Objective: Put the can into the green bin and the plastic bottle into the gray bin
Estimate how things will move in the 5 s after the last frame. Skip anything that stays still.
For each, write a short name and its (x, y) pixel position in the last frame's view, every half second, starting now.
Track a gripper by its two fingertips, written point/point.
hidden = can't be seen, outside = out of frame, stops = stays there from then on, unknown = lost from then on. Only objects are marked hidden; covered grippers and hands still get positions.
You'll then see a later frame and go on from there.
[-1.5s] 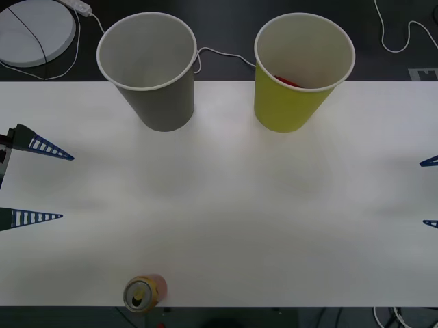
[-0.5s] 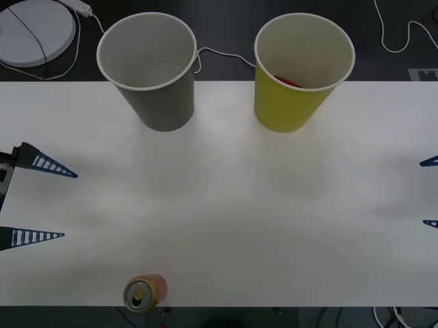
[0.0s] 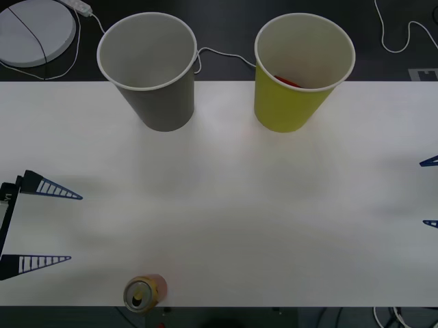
orange and red drink can: (146, 293) (146, 293) (146, 293) (146, 293) (146, 293) (146, 293) (146, 293) (145, 292) (145, 288) (135, 265) (114, 232)
left gripper: (83, 198)/(71, 258) (91, 217)/(78, 275) (99, 235)/(84, 292) (113, 248)/(97, 304) (133, 258)/(120, 314) (154, 261)/(142, 319) (165, 265)/(155, 321) (165, 269)/(158, 317) (162, 272)/(156, 304) (151, 252)/(146, 281) (125, 218)/(123, 249)

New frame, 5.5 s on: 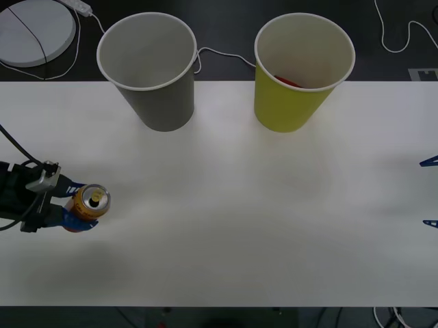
orange and red drink can: (86, 208) (76, 182) (86, 162) (123, 126) (182, 81) (248, 39) (303, 19) (327, 9) (326, 10) (296, 83) hidden
left gripper: (95, 189)/(98, 222) (84, 162)/(92, 196) (95, 140)/(105, 177) (131, 106)/(144, 144) (187, 65)/(202, 100) (251, 25)/(268, 59) (304, 4)/(322, 33) (327, 0)/(346, 21) (325, 0)/(345, 25) (319, 0)/(344, 31) (284, 0)/(295, 24)

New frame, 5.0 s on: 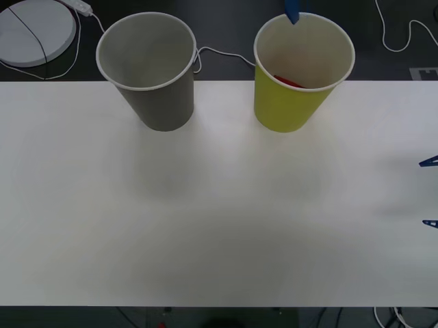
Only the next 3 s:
left gripper: (284, 0)/(295, 24) (199, 9)/(212, 46) (134, 49)/(142, 97) (94, 93)/(91, 151) (74, 129)/(66, 191) (72, 144)/(60, 207) (82, 155)/(71, 217)

